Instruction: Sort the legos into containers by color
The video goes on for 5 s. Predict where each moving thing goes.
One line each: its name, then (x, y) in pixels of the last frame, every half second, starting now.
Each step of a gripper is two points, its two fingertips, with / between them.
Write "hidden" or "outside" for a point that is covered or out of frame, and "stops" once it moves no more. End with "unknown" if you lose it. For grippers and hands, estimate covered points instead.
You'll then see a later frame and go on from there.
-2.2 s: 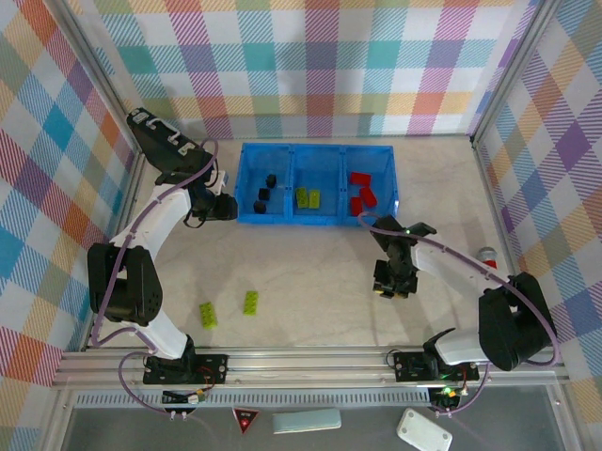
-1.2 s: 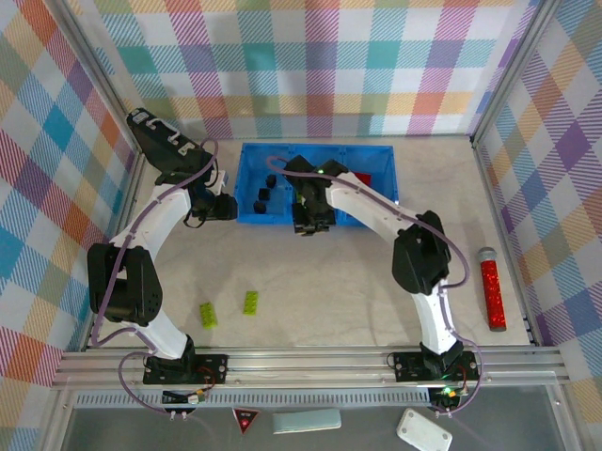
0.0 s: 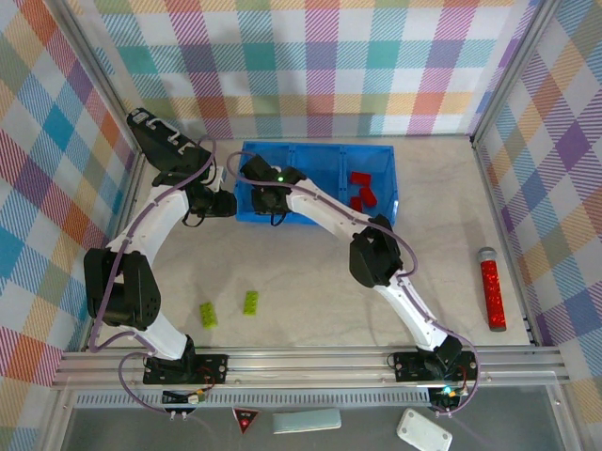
robot's left gripper: (218, 210)/(232, 210) (218, 210)/(232, 210) (218, 210)/(232, 209) (220, 212)/(235, 211) (232, 217)/(246, 217) (237, 248)/(252, 248) (238, 279)/(254, 280) (239, 300)/(256, 301) (242, 306)/(258, 307) (241, 309)/(256, 311) (243, 309)/(253, 310)
robot's right gripper: (264, 206)/(274, 206) (264, 206)/(278, 205) (266, 201)/(280, 200) (284, 208)/(300, 206) (317, 228)/(333, 226) (340, 230)/(356, 230) (343, 233)/(359, 234) stops

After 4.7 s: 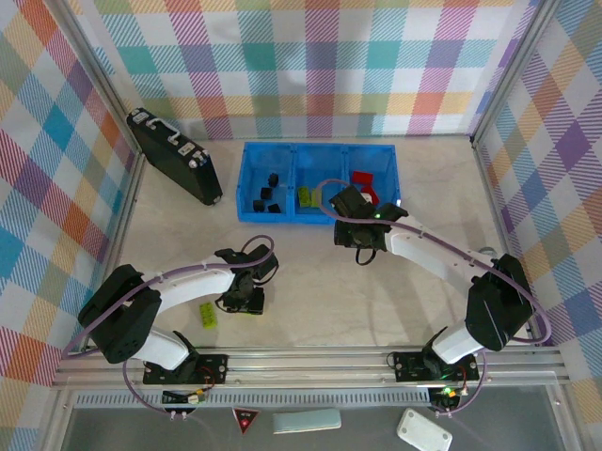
lime green lego brick: (250, 303) hidden hidden hidden hidden hidden hidden hidden hidden (328, 200) (328, 200)
robot's left gripper: (241, 309)/(255, 310) (243, 309)/(253, 310) (249, 302)/(260, 303) (267, 287)/(277, 288) (291, 266)/(301, 267) (320, 234)/(329, 236) (322, 214)/(332, 215) (323, 196)/(333, 196) (324, 198)/(334, 198) (323, 198)/(335, 198) (320, 193)/(332, 193)
robot's right gripper: (342, 235)/(358, 235) (341, 235)/(358, 236) (344, 238)/(360, 239) (356, 246)/(373, 247) (371, 252)/(388, 254) (381, 256)/(398, 259) (387, 260)/(404, 263) stops

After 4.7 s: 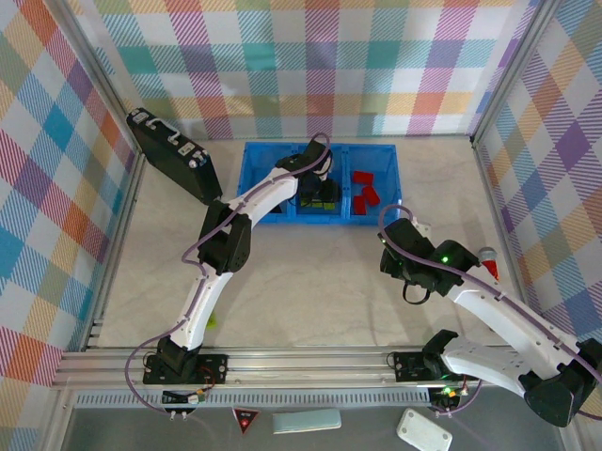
lime green lego brick: (208, 315) (208, 315) (208, 315) (208, 315) (208, 315) (209, 315) (209, 315) (214, 314) (217, 313) (217, 313) (223, 303)
robot's left gripper: (323, 198)/(335, 198) (314, 191)/(327, 191) (283, 213)/(297, 214) (243, 246)/(258, 246) (220, 272)/(235, 268) (198, 298)/(218, 289) (201, 316)/(221, 303) (209, 319)/(224, 308) (212, 318)/(223, 309) (214, 317)/(223, 309) (219, 306)/(229, 300)
robot's right gripper: (390, 259)/(407, 263) (385, 258)/(405, 262) (376, 257)/(395, 260) (369, 256)/(388, 258) (361, 255)/(380, 257) stops

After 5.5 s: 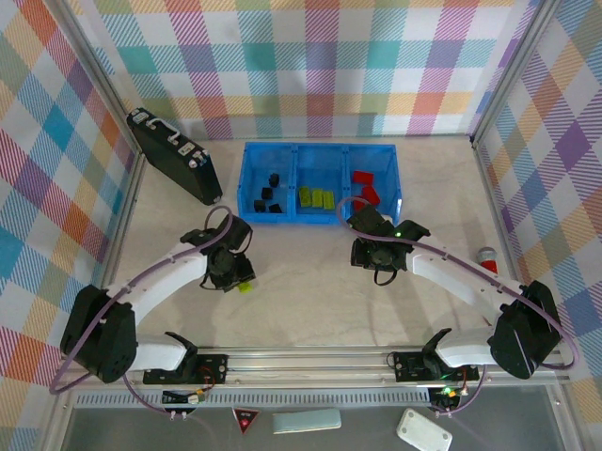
lime green lego brick: (241, 281) (267, 254) (293, 227) hidden hidden hidden hidden hidden hidden hidden (331, 179)
robot's left gripper: (238, 284)/(248, 279) (266, 256)/(276, 254) (289, 228)/(299, 226) (308, 200)/(318, 199) (314, 180)/(323, 180) (321, 172)/(331, 173) (325, 174)/(335, 174) (324, 176)/(336, 177) (320, 178)/(334, 179) (302, 174)/(326, 176) (256, 193)/(289, 196)
robot's right gripper: (359, 257)/(377, 259) (364, 256)/(383, 258) (370, 256)/(389, 258) (376, 256)/(395, 259) (382, 258)/(401, 263) (389, 263)/(408, 267) (388, 263)/(407, 268) (388, 263)/(407, 268) (385, 260)/(413, 266) (386, 250)/(424, 255) (401, 242)/(438, 245)

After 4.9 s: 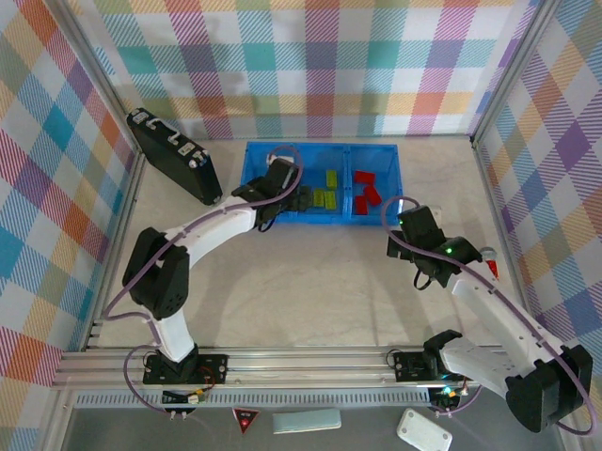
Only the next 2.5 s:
robot's left gripper: (266, 189)/(299, 193) (200, 219)/(234, 216) (176, 237)/(209, 231) (184, 227)/(216, 222) (194, 221)/(225, 219) (193, 220)/(225, 217)
robot's right gripper: (399, 241)/(436, 245) (413, 233)/(449, 237) (426, 229)/(461, 236) (410, 218)/(443, 221) (400, 220)/(431, 221) (400, 215)/(432, 216)

